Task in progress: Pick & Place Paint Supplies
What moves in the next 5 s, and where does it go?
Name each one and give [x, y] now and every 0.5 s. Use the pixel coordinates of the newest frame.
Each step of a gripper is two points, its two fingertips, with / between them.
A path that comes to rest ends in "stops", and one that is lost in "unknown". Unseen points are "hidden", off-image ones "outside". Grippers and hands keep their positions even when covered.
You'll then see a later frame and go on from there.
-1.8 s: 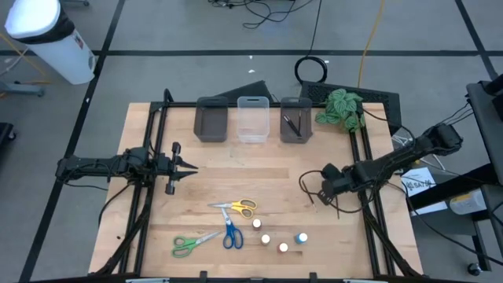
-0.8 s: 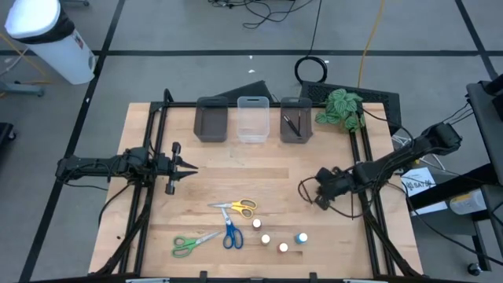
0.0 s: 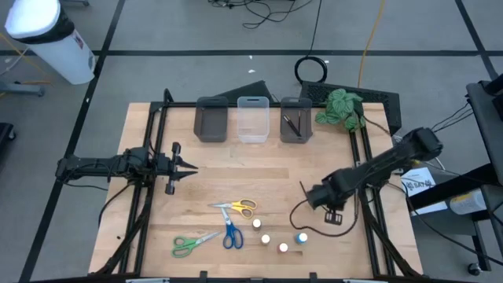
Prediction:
thin paintbrush with white tip: [308, 196] [308, 196] [308, 196] [308, 196] [308, 196] [308, 196] [304, 197] [293, 200] [283, 202] stops
thin dark paintbrush: [355, 203] hidden hidden hidden hidden hidden hidden hidden [303, 180] [303, 180] hidden
robot's right gripper: [337, 206]/[337, 206] [362, 212]/[362, 212] [353, 214]/[353, 214] [324, 199]/[324, 199] [328, 189]/[329, 184] [321, 197]/[321, 191] [315, 194]/[315, 194] [293, 180]/[293, 180] [289, 177]/[290, 171] [296, 182]/[296, 174] [294, 185]/[294, 180]

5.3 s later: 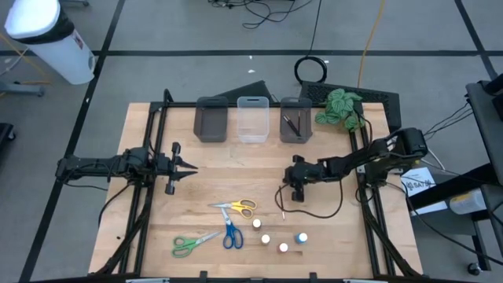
thin dark paintbrush: hidden hidden [314, 179] [314, 179] [314, 180] [301, 188] [298, 172] [299, 150] [299, 128] [299, 123] [300, 123]
robot's right gripper: [298, 183]/[298, 183] [291, 175]/[291, 175] [318, 182]/[319, 176] [332, 188]/[334, 182] [335, 191]/[336, 187] [329, 194]/[329, 194] [301, 182]/[301, 182] [290, 155]/[290, 155] [304, 128]/[304, 128] [305, 127]/[306, 126] [296, 131]/[300, 126]

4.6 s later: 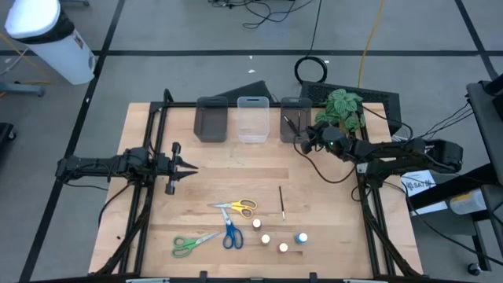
thin paintbrush with white tip: [281, 203] [281, 203] [281, 203] [281, 203] [283, 200] [279, 199] [300, 193] [321, 186] [329, 190] stops
robot's right gripper: [305, 127]/[306, 126] [290, 139]/[293, 134] [283, 194]/[283, 189] [281, 204]/[281, 204] [281, 181]/[281, 180] [280, 184]/[281, 182] [298, 177]/[298, 177] [301, 172]/[301, 172] [335, 183]/[335, 183] [333, 188]/[333, 188] [342, 173]/[342, 173]

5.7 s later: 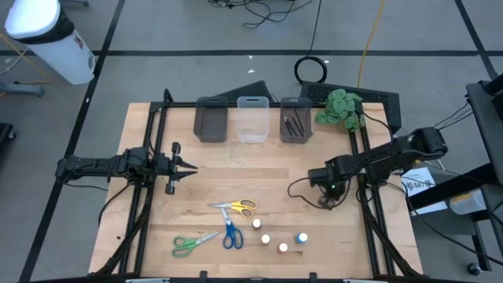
thin paintbrush with white tip: [324, 190] [328, 179] [331, 172] [331, 171] [331, 171] [331, 171] [334, 174] [339, 177] stops
robot's right gripper: [333, 199]/[333, 199] [299, 182]/[299, 182] [311, 171]/[312, 164] [317, 170]/[319, 162] [320, 174]/[320, 169] [322, 173]/[322, 173] [319, 166]/[320, 161] [336, 170]/[341, 163] [333, 171]/[338, 165] [335, 174]/[338, 170] [334, 173]/[335, 172]

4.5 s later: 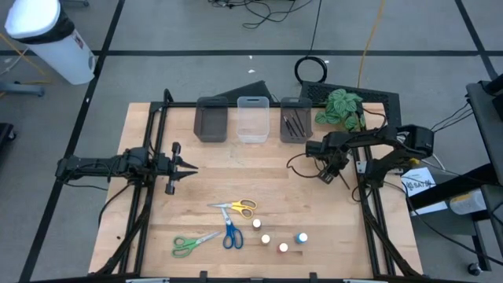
thin paintbrush with white tip: [341, 176] [342, 177] [329, 174] [312, 171] [310, 172] [309, 169] [303, 162] [292, 136] [296, 129] [299, 124] [299, 123]
robot's right gripper: [335, 174]/[338, 170] [334, 173]/[335, 172] [321, 171]/[321, 171] [302, 169]/[302, 167] [308, 173]/[308, 171] [310, 171]/[310, 171] [285, 163]/[285, 163] [276, 132]/[276, 132] [292, 105]/[292, 105] [289, 108]/[294, 105] [294, 121]/[298, 116]

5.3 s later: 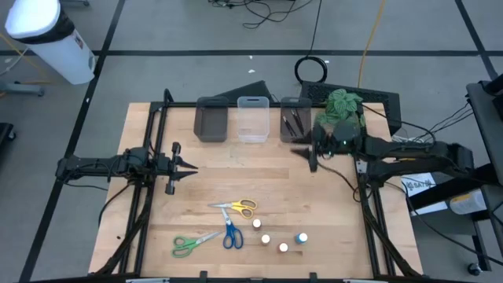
blue paint bottle with white cap: [301, 238] [301, 238] [301, 238] [301, 238] [301, 238] [301, 238] [301, 235] [299, 219] [288, 186] [283, 166] [273, 168]
robot's left gripper: [198, 168]/[198, 172] [198, 168]/[198, 172] [198, 168]/[198, 172] [198, 168]/[198, 172] [198, 168]/[198, 172] [198, 168]/[198, 172] [198, 168]/[198, 172] [198, 168]/[198, 172] [190, 156]/[190, 160] [195, 148]/[195, 152] [223, 149]/[224, 163]
robot's right gripper: [289, 148]/[291, 141] [297, 200]/[293, 191] [316, 233]/[311, 225] [317, 221]/[314, 214] [310, 239]/[304, 226] [304, 246]/[297, 231] [298, 245]/[292, 232] [296, 236]/[294, 231] [282, 191]/[282, 185] [277, 171]/[278, 165] [268, 173]/[268, 168]

